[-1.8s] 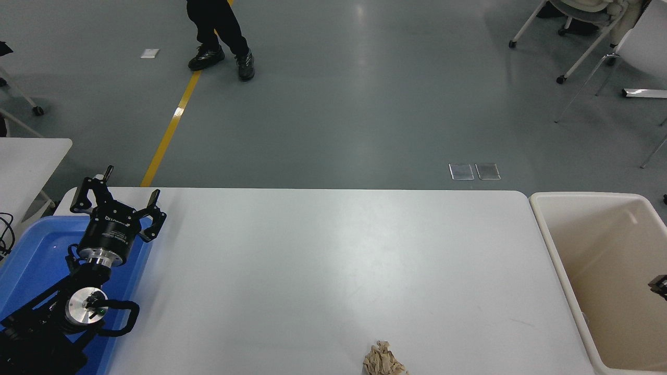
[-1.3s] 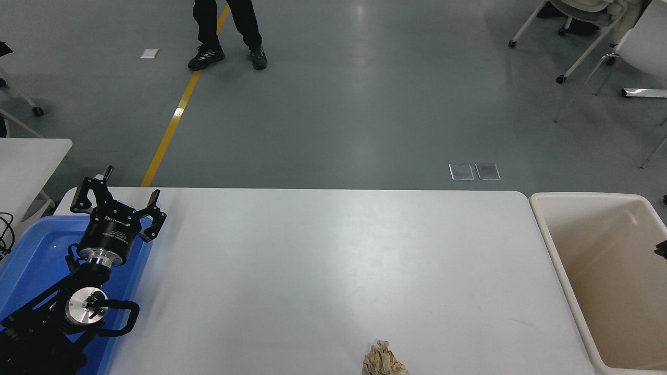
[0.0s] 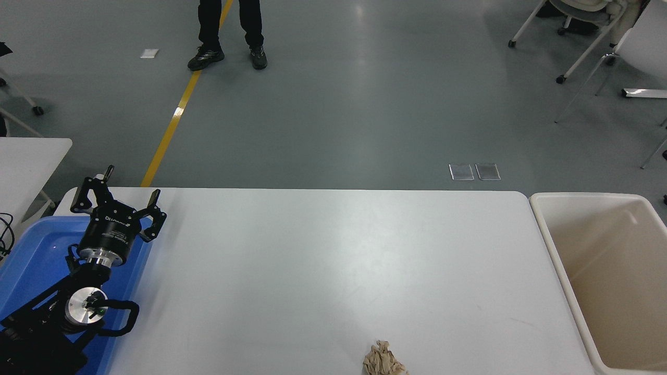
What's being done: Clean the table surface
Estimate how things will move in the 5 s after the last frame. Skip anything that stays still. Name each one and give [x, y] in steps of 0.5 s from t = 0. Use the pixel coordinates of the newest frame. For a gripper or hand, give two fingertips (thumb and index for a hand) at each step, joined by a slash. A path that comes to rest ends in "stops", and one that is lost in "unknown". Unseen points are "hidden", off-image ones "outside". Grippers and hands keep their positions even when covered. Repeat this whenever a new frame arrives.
robot's right gripper: outside outside/[622, 102] [624, 105]/[572, 133] [615, 130]/[565, 155] [612, 141]/[564, 166] [622, 143]/[578, 173] [580, 134]/[565, 174] [526, 136]/[541, 167] [435, 180]/[465, 189] [399, 221]/[431, 210] [407, 264]/[436, 240]

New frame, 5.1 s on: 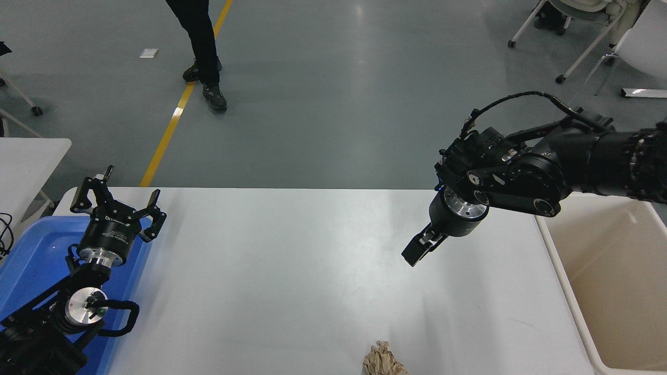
crumpled brown paper: [384, 363] [384, 363] [384, 363] [384, 363] [384, 363] [384, 363] [384, 363] [384, 363] [388, 361] [390, 358] [394, 342]
robot's right gripper: [407, 264]/[436, 239] [413, 269]/[442, 243] [412, 298]/[440, 271] [389, 331]/[417, 303] [372, 366]/[400, 338] [363, 369]/[393, 345] [368, 374]/[397, 352] outside/[397, 361] outside/[391, 369] [388, 371]/[388, 371] [391, 357]/[391, 357]

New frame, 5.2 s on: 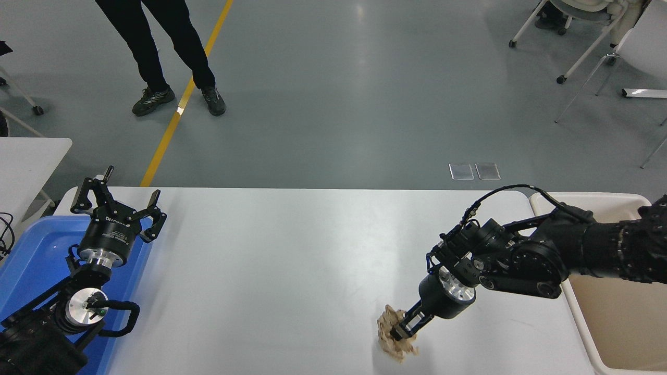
crumpled brown paper: [396, 333] [414, 291] [413, 252] [441, 208] [509, 184] [585, 183] [644, 200] [662, 220] [664, 243] [661, 259] [640, 266]
robot's right gripper: [394, 339]/[394, 339] [410, 294]/[410, 294] [412, 256]/[412, 256] [426, 211]/[426, 211] [510, 182]/[510, 182] [595, 179]/[595, 179] [661, 193]/[661, 193] outside outside outside [643, 258]/[643, 258]

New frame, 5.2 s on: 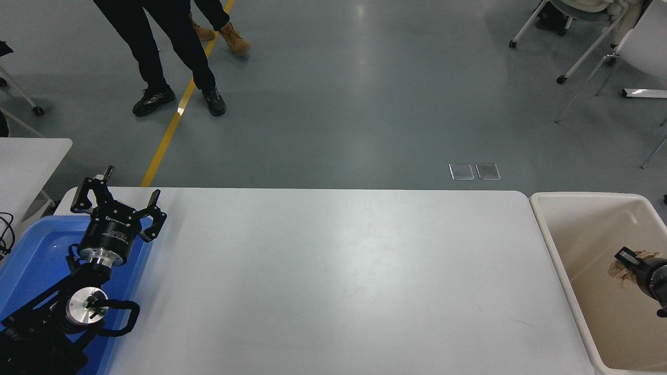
left hand: outside outside outside outside outside outside outside [476, 24]/[468, 31] [498, 45]/[490, 54] [483, 37]/[475, 44] [486, 41]/[479, 47]
right hand: outside outside outside outside outside outside [601, 6]/[602, 15] [578, 17]/[577, 28] [611, 38]/[610, 47] [616, 53]/[614, 62] [610, 49]/[607, 57]
robot's right gripper: [632, 265]/[632, 265] [623, 270]/[624, 271] [613, 264]/[634, 281] [611, 255]/[649, 284] [643, 236]/outside outside outside outside/[648, 153] [644, 79]/[597, 114] [591, 101]/[549, 134] [540, 136]/[505, 167]

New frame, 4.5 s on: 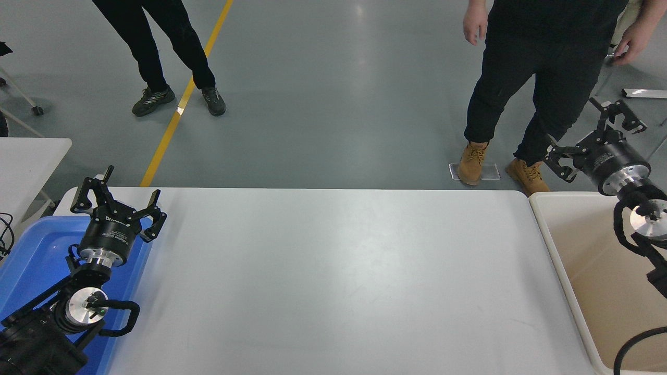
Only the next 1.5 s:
left hand: [483, 36]/[475, 44] [487, 41]/[479, 47] [481, 45]/[473, 52] [491, 56]/[483, 61]
right hand: [616, 53]/[614, 63] [610, 49]/[608, 57] [609, 57]/[607, 64] [623, 81]/[621, 87]
robot's right gripper: [592, 100]/[550, 133] [542, 136]/[507, 167] [518, 139]/[482, 166] [546, 122]/[506, 146]

